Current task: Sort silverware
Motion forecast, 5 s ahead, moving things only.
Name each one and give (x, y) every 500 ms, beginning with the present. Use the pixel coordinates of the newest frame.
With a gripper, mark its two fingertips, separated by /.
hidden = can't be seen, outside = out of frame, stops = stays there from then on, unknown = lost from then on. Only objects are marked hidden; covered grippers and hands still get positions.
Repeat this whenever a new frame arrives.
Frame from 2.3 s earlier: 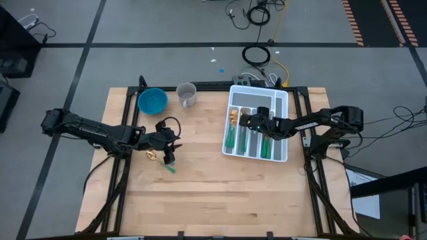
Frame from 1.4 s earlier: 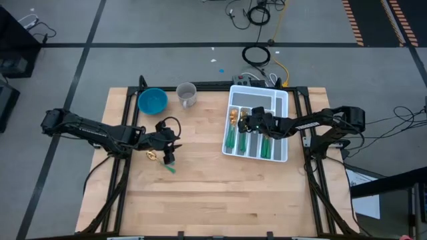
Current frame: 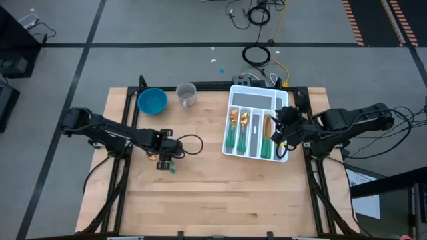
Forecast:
green-handled gold spoon: (161, 153) (161, 153) (161, 153) (161, 153) (161, 151) (191, 124) (206, 131) (203, 142) (203, 152) stops
robot's left gripper: (171, 148)/(170, 154) (160, 143)/(158, 150) (162, 145)/(159, 150) (163, 147)/(159, 152) (161, 147)/(161, 147) (189, 122)/(189, 122) (212, 123)/(212, 123) (208, 141)/(208, 141) (207, 150)/(208, 151) stops
robot's right gripper: (271, 116)/(275, 111) (268, 125)/(271, 120) (267, 127)/(270, 121) (266, 127)/(269, 122) (263, 134)/(266, 128) (265, 127)/(269, 122) (260, 129)/(264, 125) (243, 146)/(244, 137) (237, 131)/(237, 125) (230, 139)/(229, 133) (225, 142)/(223, 135)

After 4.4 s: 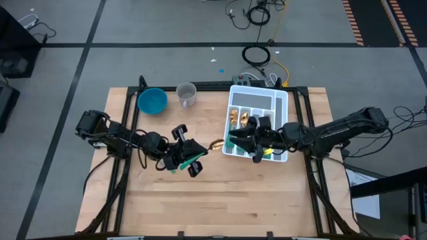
green-handled gold spoon: (202, 154) (202, 154) (202, 154) (202, 154) (202, 152) (202, 151) (203, 151) (203, 150) (226, 133) (244, 106) (247, 115)
robot's left gripper: (207, 153)/(207, 153) (208, 152)/(208, 153) (209, 152)/(209, 152) (209, 152)/(209, 152) (210, 148)/(210, 149) (210, 147)/(210, 148) (210, 147)/(211, 147) (211, 146)/(212, 147) (215, 131)/(218, 137) (212, 140)/(215, 146) (206, 147)/(209, 153)
robot's right gripper: (230, 138)/(229, 132) (227, 141)/(226, 135) (218, 147)/(218, 142) (219, 144)/(218, 143) (219, 141)/(219, 140) (219, 142)/(219, 139) (219, 142)/(219, 137) (219, 139)/(219, 139) (228, 130)/(228, 130) (259, 97)/(259, 97) (258, 103)/(258, 103)

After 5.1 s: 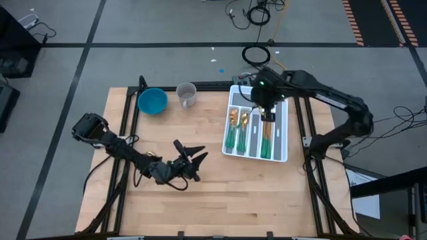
green-handled gold spoon: (247, 118) (246, 121) (245, 124) (244, 126) (243, 129) stops
robot's left gripper: (205, 147)/(208, 153) (201, 146)/(204, 152) (200, 145)/(203, 150) (199, 145)/(203, 151) (199, 146)/(202, 151) (196, 144)/(199, 149) (182, 132)/(186, 138) (161, 134)/(165, 138) (147, 135)/(153, 138) (147, 144)/(152, 147) (143, 151)/(148, 154)
robot's right gripper: (257, 104)/(257, 104) (259, 112)/(259, 112) (252, 115)/(252, 115) (249, 116)/(249, 116) (244, 118)/(243, 118) (245, 114)/(244, 107) (248, 98)/(248, 90) (261, 99)/(262, 89) (257, 109)/(257, 99) (255, 117)/(254, 108) (254, 119)/(253, 110)

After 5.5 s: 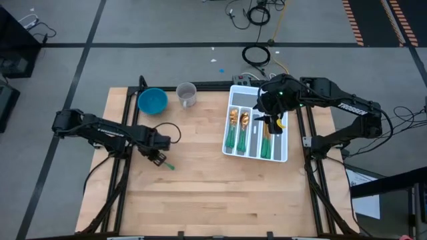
green-handled gold spoon: (159, 160) (168, 162) (176, 163) (181, 164) (182, 165) (185, 168) (190, 165) (207, 148) (224, 131) (237, 122) (243, 124)
robot's left gripper: (149, 154)/(152, 157) (163, 153)/(164, 153) (169, 149)/(172, 152) (168, 149)/(171, 152) (167, 151)/(170, 154) (174, 154)/(174, 155) (184, 149)/(185, 149) (202, 122)/(202, 122) (224, 101)/(224, 101) (235, 103)/(235, 103) (241, 103)/(241, 103)
robot's right gripper: (254, 119)/(253, 110) (254, 119)/(253, 109) (254, 119)/(253, 110) (254, 119)/(253, 110) (254, 119)/(253, 110) (254, 119)/(253, 110) (256, 120)/(255, 110) (268, 118)/(267, 108) (283, 116)/(283, 106) stops

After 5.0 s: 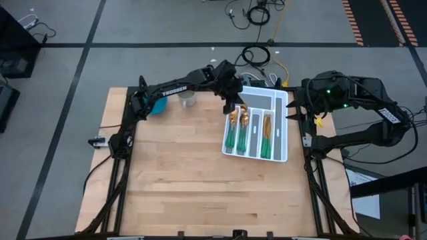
robot's left gripper: (241, 103)/(241, 103) (241, 111)/(241, 111) (241, 111)/(241, 113) (249, 105)/(248, 110) (211, 112)/(206, 117) (184, 125)/(181, 131) (169, 138)/(166, 144) (172, 154)/(169, 160) (173, 159)/(170, 165) (173, 167)/(169, 172) (173, 167)/(169, 172)
robot's right gripper: (286, 117)/(286, 108) (286, 117)/(286, 108) (285, 117)/(285, 107) (293, 131)/(289, 121) (338, 140)/(333, 128) (313, 150)/(306, 139) (294, 156)/(287, 146) (283, 166)/(276, 157) (284, 172)/(277, 164) stops

